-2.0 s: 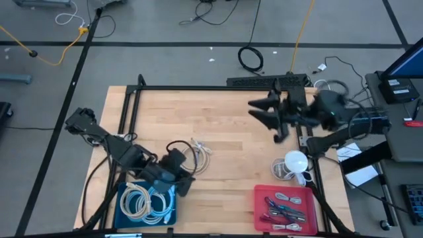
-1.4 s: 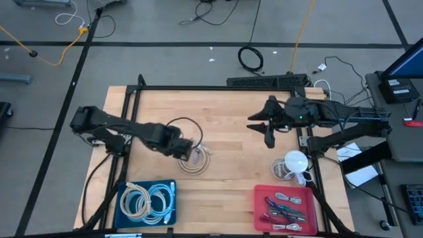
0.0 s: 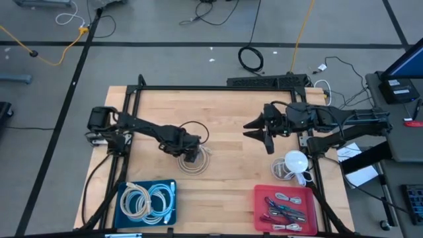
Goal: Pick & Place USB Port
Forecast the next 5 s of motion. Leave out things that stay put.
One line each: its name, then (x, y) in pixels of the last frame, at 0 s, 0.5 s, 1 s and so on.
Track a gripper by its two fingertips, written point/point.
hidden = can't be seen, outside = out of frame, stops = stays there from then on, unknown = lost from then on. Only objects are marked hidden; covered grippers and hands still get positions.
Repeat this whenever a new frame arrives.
beige coiled cable: (195, 158) (197, 160) (196, 136) (194, 143) (192, 159) (185, 177) (160, 204) (152, 209) (152, 207) stops
robot's left gripper: (174, 156)/(187, 161) (181, 158)/(182, 159) (187, 135)/(187, 135) (198, 134)/(199, 134) (205, 134)/(206, 135) (169, 175)/(171, 176) (133, 204)/(135, 204) (135, 205)/(136, 205) (133, 201)/(136, 202) (131, 200)/(136, 201) (137, 200)/(140, 201)
robot's right gripper: (243, 134)/(243, 128) (244, 136)/(244, 130) (241, 140)/(242, 135) (233, 136)/(234, 133) (233, 142)/(233, 139) (244, 165)/(241, 162) (243, 155)/(240, 152) stops

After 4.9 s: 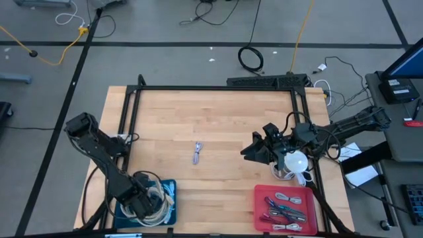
small lavender USB cable: (197, 153) (197, 153) (197, 153) (197, 153) (197, 153) hidden hidden (229, 137) (239, 140) (250, 145) (266, 158)
robot's left gripper: (135, 199)/(137, 199) (134, 200)/(143, 203) (148, 180)/(156, 180) (182, 137)/(190, 138) (193, 154)/(200, 158) (195, 162)/(196, 163) (220, 147)/(220, 148) (228, 148)/(228, 148) (237, 150)/(237, 150) (246, 156)/(247, 157) (241, 155)/(242, 158)
robot's right gripper: (244, 157)/(240, 153) (244, 157)/(240, 154) (243, 157)/(240, 153) (242, 154)/(240, 150) (244, 156)/(241, 153) (244, 156)/(241, 153) (246, 159)/(242, 156) (243, 144)/(240, 141) (241, 145)/(239, 142) (241, 146)/(239, 143) (242, 148)/(240, 146)

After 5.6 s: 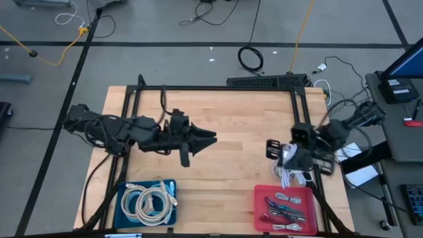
small lavender USB cable: (285, 173) (297, 223) hidden hidden hidden (281, 197) stops
robot's left gripper: (216, 133)/(216, 138) (212, 158)/(213, 164) (207, 160)/(209, 166) (207, 159)/(209, 165) (206, 160)/(208, 165) (205, 163)/(207, 169) (205, 164)/(206, 170) (205, 158)/(207, 163) (210, 138)/(213, 142) (213, 129)/(217, 131) (213, 132)/(216, 134)
robot's right gripper: (282, 165)/(279, 164) (292, 237)/(289, 235) outside (293, 224)/(293, 222) (292, 209)/(292, 207) (289, 202)/(290, 199) (277, 216)/(279, 205) (284, 100)/(285, 97) (314, 69)/(314, 69) (269, 145)/(269, 145) (257, 136)/(257, 136)

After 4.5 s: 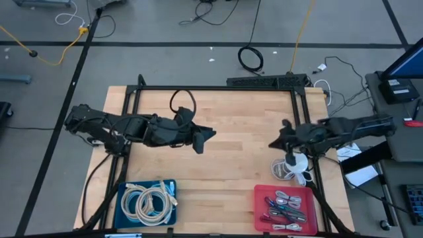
robot's left gripper: (213, 129)/(217, 131) (213, 132)/(216, 134) (213, 133)/(216, 136) (214, 128)/(217, 131) (215, 125)/(218, 127) (209, 105)/(213, 107) (172, 108)/(172, 108) (163, 120)/(163, 120) (159, 117)/(159, 117) stops
robot's right gripper: (269, 145)/(269, 145) (257, 136)/(257, 136) (257, 128)/(257, 128) (260, 125)/(260, 125) (268, 120)/(268, 120) (271, 116)/(271, 116) stops

